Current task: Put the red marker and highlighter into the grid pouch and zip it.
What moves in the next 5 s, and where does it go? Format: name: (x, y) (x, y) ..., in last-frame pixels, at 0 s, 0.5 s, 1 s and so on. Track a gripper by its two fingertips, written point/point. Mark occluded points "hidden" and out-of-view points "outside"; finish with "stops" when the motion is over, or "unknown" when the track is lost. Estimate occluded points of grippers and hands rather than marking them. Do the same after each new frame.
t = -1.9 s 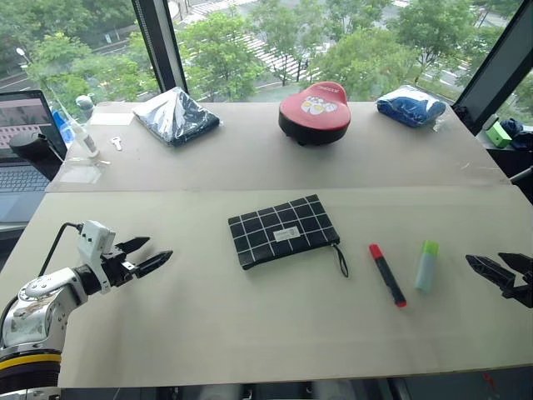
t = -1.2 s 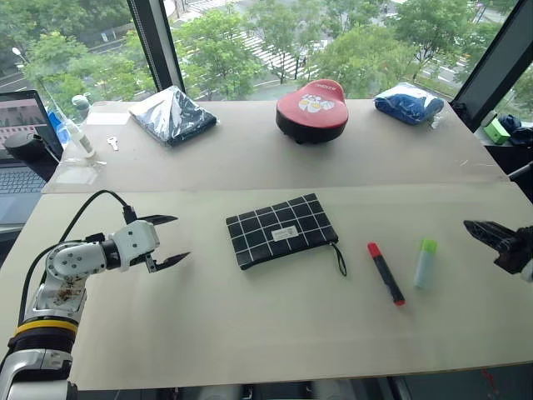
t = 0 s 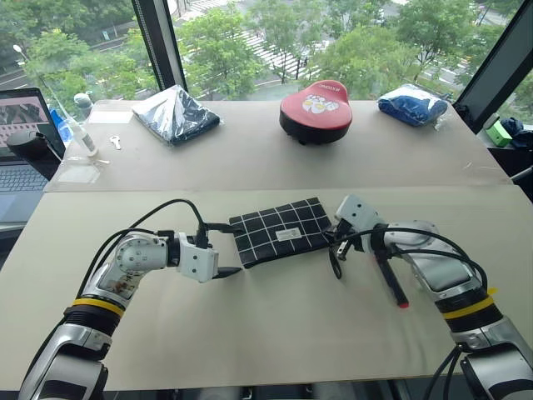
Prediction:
black grid pouch: (285, 233) (285, 233) (286, 231) (286, 229) (276, 212) (275, 209) (276, 209) (280, 212) (282, 206) (282, 206) (291, 207)
left gripper: (245, 230)/(242, 269) (257, 227)/(252, 264) (266, 241)/(263, 257) (268, 244)/(267, 250) (261, 228)/(263, 232) (261, 226)/(263, 229) (261, 227)/(264, 230) (264, 225)/(267, 229) (266, 221)/(269, 224) (268, 222)/(270, 225) (275, 225)/(277, 228)
right gripper: (321, 234)/(326, 231) (321, 234)/(325, 231) (321, 234)/(325, 231) (321, 218)/(332, 210) (335, 222)/(355, 210) (321, 225)/(341, 213) (313, 219)/(322, 215) (296, 231)/(301, 228) (272, 230)/(275, 228) (292, 243)/(304, 227) (378, 247)/(399, 233)

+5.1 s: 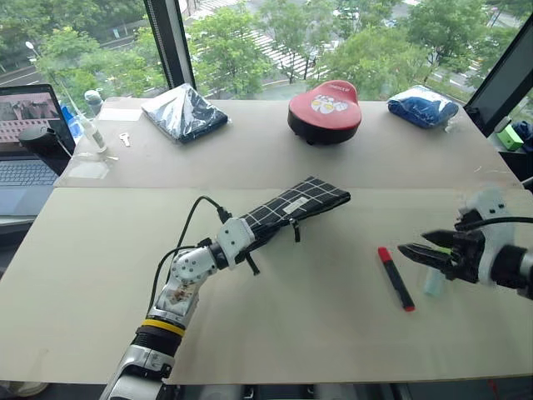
black grid pouch: (293, 207) (305, 208) (303, 208) (300, 208) (300, 208) (303, 208) (303, 209) (302, 210) (300, 212) (294, 207) (287, 202)
green highlighter: (426, 266) (426, 266) (433, 268) (433, 260) (411, 238) (356, 216) (358, 228) (366, 226) (362, 225) (348, 219) (338, 210)
right gripper: (397, 248)/(421, 235) (419, 251)/(446, 231) (416, 262)/(438, 252) (419, 255)/(435, 251) (402, 237)/(412, 230) (348, 223)/(354, 208) (350, 234)/(356, 221) (359, 233)/(366, 218) (354, 231)/(361, 217) (341, 225)/(348, 212) (332, 217)/(338, 203)

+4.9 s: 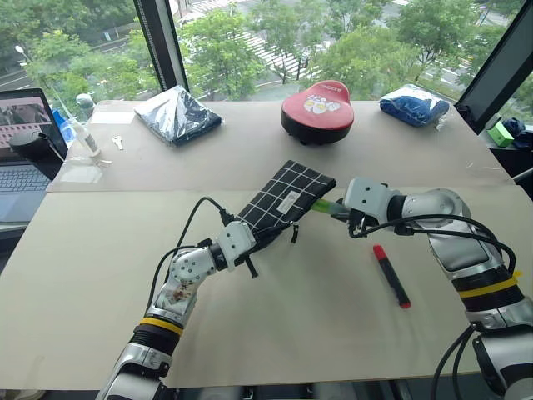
black grid pouch: (285, 200) (295, 211) (294, 210) (298, 219) (301, 224) (308, 220) (314, 221) stops
red and black marker: (388, 275) (388, 275) (388, 275) (388, 275) (388, 275) (388, 275) (388, 275) (388, 275) (390, 269) (397, 242) (404, 214)
left gripper: (278, 228)/(281, 233) (281, 231)/(283, 235) (281, 232)/(283, 236) (282, 233)/(284, 237) (284, 233)/(286, 237) (286, 229)/(287, 233) stops
right gripper: (331, 216)/(336, 202) (338, 220)/(343, 207) (320, 218)/(324, 206) (303, 232)/(306, 220) (297, 237)/(304, 223) (313, 230)/(325, 207) (357, 219)/(373, 200) (385, 269)/(403, 252) (386, 270)/(404, 256) (387, 242)/(400, 230) (388, 214)/(396, 204)

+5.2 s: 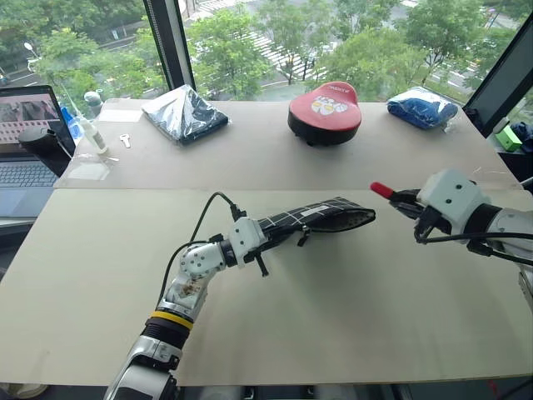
red and black marker: (407, 202) (384, 215) (367, 222) (351, 225) hidden hidden hidden hidden hidden hidden hidden
right gripper: (389, 202)/(394, 193) (366, 216)/(370, 207) (349, 223)/(351, 215) (336, 230)/(340, 219) (348, 240)/(356, 222) (360, 250)/(372, 224) (307, 256)/(324, 241) (290, 241)/(300, 233) (306, 234)/(309, 230) (361, 234)/(364, 230) (391, 242)/(402, 234)

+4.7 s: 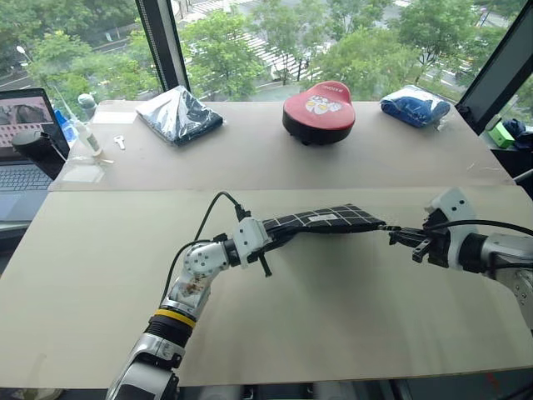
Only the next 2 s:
black grid pouch: (321, 223) (321, 226) (317, 234) (312, 238) (311, 238)
left gripper: (294, 229)/(296, 233) (293, 232)/(294, 236) (288, 231)/(292, 249) (257, 222)/(269, 246) (218, 216)/(234, 236)
right gripper: (389, 234)/(393, 230) (393, 247)/(407, 237) (417, 240)/(438, 227) (434, 222)/(456, 210) (434, 218)/(456, 207)

